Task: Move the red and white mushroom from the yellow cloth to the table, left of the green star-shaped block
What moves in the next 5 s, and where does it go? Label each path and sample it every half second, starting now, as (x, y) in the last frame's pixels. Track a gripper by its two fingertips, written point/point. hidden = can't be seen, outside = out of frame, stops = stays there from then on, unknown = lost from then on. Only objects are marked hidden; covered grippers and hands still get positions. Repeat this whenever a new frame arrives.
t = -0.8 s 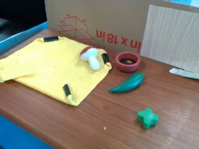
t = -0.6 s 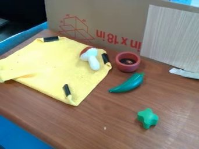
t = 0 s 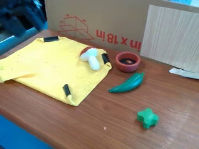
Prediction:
red and white mushroom: (90, 57) (90, 57) (90, 57) (90, 57) (91, 57) (89, 56) (86, 55) (84, 56) (90, 54) (102, 81) (109, 103)
yellow cloth: (56, 68) (56, 68) (56, 68) (56, 68) (56, 68) (55, 67) (53, 67) stops
black robot gripper: (21, 36)/(42, 30) (50, 53)/(70, 46) (62, 63)/(81, 54) (71, 67)/(89, 56) (77, 66)/(95, 56) (82, 64)/(95, 56) (83, 62)/(90, 58) (80, 60)/(86, 57) (85, 59)/(91, 55) (96, 85)/(104, 83) (100, 103)/(112, 101)

